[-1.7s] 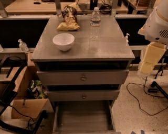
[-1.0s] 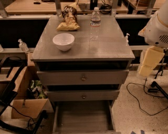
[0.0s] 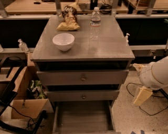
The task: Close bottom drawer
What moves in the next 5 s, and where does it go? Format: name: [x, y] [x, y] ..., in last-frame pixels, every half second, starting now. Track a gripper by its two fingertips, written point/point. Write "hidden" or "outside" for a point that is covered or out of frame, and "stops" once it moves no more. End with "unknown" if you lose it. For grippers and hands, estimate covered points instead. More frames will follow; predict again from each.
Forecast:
robot gripper with yellow fingers: [133, 65]/[135, 105] [134, 62]/[134, 102] [129, 70]/[128, 107] [122, 83]/[120, 117] [117, 90]/[113, 121] [115, 95]/[109, 123] [114, 101]/[108, 128] [114, 107]/[108, 133] [115, 118]/[109, 133] [117, 129]/[111, 133] outside

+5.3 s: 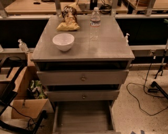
gray wooden drawer with round knob: [84, 119] [84, 119] [84, 119] [84, 119] [84, 118] [84, 117] [84, 116] [84, 115] [84, 113] stops
robot gripper with yellow fingers: outside outside outside outside [104, 133]/[104, 133] [103, 133]/[103, 133] [99, 133]/[99, 133] [98, 131]/[98, 132] [97, 128]/[97, 130] [96, 128]/[97, 130] [95, 127]/[95, 129]

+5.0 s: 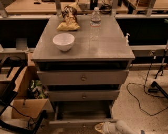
gray wooden drawer with round knob: [84, 112] [84, 111] [83, 110] [83, 110] [83, 110] [83, 109] [83, 108] [83, 107] [83, 106] stops
robot gripper with yellow fingers: [95, 127]/[95, 129] [94, 124]/[94, 126] [94, 123]/[94, 125] [95, 125]/[95, 127] [95, 126]/[95, 128] [95, 124]/[95, 126] [96, 119]/[96, 121] [96, 117]/[96, 119] [96, 115]/[96, 116] [96, 114]/[96, 116] [96, 113]/[96, 115]

